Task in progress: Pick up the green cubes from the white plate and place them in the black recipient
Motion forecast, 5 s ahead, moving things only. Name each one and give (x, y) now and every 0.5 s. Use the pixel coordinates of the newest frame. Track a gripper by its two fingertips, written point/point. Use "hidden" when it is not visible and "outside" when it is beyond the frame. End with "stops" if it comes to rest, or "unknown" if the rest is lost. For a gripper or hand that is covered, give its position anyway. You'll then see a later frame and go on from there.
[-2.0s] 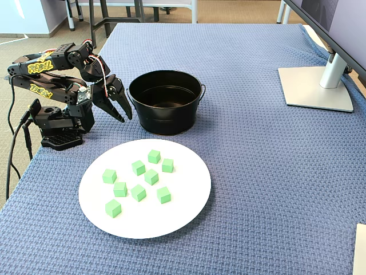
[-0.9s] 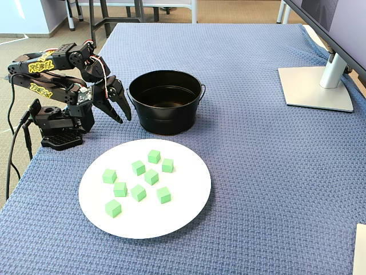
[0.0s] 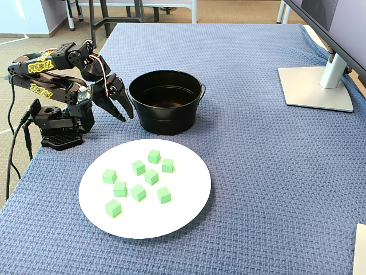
green cube: (152, 177) (152, 177) (152, 177) (152, 177) (152, 177) (152, 177) (152, 177) (150, 177) (148, 147) (161, 85) (164, 102)
gripper: (126, 121)/(127, 121) (134, 126)/(140, 125) (146, 171)/(154, 172) (149, 169)/(160, 170) (145, 170)/(154, 172) (142, 176)/(148, 179) (147, 176)/(151, 178) (149, 174)/(150, 175) (146, 153)/(147, 153) (159, 83)/(161, 82) (167, 94)/(179, 91)

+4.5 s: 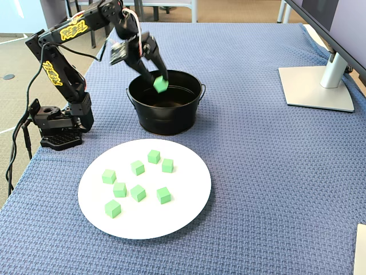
green cube: (161, 85) (164, 102) (165, 109) (165, 109) hidden hidden hidden hidden (165, 109) stops
green cube: (168, 166) (168, 166) (168, 166) (168, 166) (168, 166) (167, 166) (165, 166) (162, 166) (154, 134) (148, 75) hidden
gripper: (159, 83)/(161, 82) (167, 94)/(179, 91) (167, 72)/(175, 68) (160, 141)/(161, 141) (158, 160)/(172, 159) (156, 163)/(168, 163) (157, 167)/(165, 166) (157, 168)/(160, 167) (152, 137)/(154, 136) (147, 79)/(148, 78) (156, 91)/(172, 85)

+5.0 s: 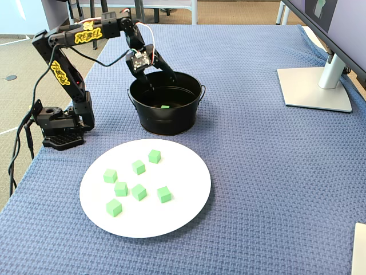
green cube: (154, 156) (154, 156) (154, 156) (154, 156) (154, 156) (153, 156) (152, 145) (152, 132) (161, 122) (171, 112) (173, 110)
gripper: (156, 91)/(172, 85) (152, 104)/(165, 100) (148, 145)/(161, 145) (140, 152)/(154, 153) (147, 159)/(159, 160) (144, 160)/(155, 162) (147, 157)/(149, 157) (151, 125)/(152, 124) (167, 88)/(168, 87) (168, 91)/(181, 87) (139, 135)/(158, 132)

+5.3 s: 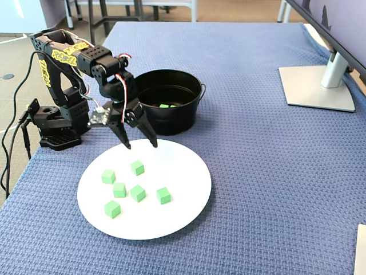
green cube: (138, 168) (138, 168) (138, 168) (138, 168) (138, 168) (136, 160) (138, 120) (153, 90) (157, 96) (153, 104) (153, 104)
gripper: (133, 150)/(150, 150) (129, 163)/(146, 157) (129, 168)/(143, 160) (129, 172)/(142, 164) (131, 178)/(141, 172) (137, 174)/(139, 173) (137, 129)/(139, 128) (155, 87)/(157, 87) (162, 95)/(176, 90) (151, 83)/(166, 76) (132, 127)/(136, 127)

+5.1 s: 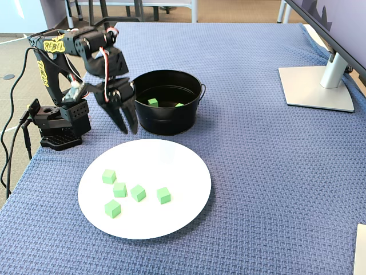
green cube: (109, 176) (109, 176) (109, 176) (109, 176) (109, 176) (109, 176) (105, 176) (113, 152) hidden hidden hidden
gripper: (129, 133)/(130, 133) (116, 167)/(124, 165) (110, 170)/(123, 168) (103, 172)/(116, 170) (102, 182)/(113, 181) (100, 179)/(111, 178) (101, 181)/(107, 180) (108, 168)/(110, 168) (146, 96)/(148, 95) (161, 94)/(168, 92) (160, 89)/(185, 78)

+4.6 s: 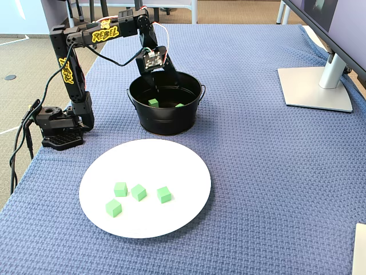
green cube: (120, 190) (120, 190) (120, 190) (120, 190) (120, 190) (118, 187) (115, 184) (117, 171) (140, 122) (159, 95) hidden
gripper: (161, 94)/(176, 90) (154, 94)/(180, 82) (124, 150)/(144, 148) (109, 170)/(125, 170) (108, 181)/(124, 182) (111, 190)/(125, 190) (111, 191)/(114, 191) (113, 171)/(115, 171) (141, 104)/(143, 103) (157, 97)/(158, 96) (156, 93)/(177, 86)

